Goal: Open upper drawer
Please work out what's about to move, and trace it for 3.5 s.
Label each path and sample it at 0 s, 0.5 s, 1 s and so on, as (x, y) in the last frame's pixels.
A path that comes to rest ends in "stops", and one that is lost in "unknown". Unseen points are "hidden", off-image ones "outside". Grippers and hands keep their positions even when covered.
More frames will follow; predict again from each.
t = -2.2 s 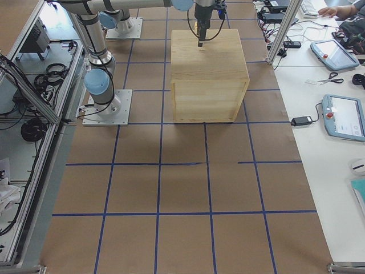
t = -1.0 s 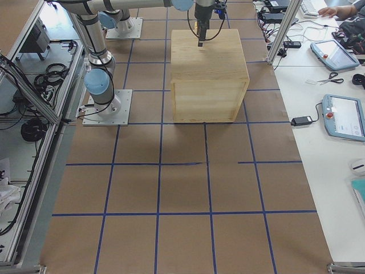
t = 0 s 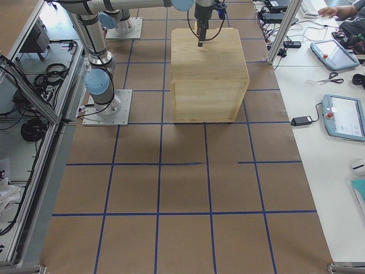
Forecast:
wooden drawer: (205, 47) (205, 42) (204, 36) (204, 31) (203, 28) stops

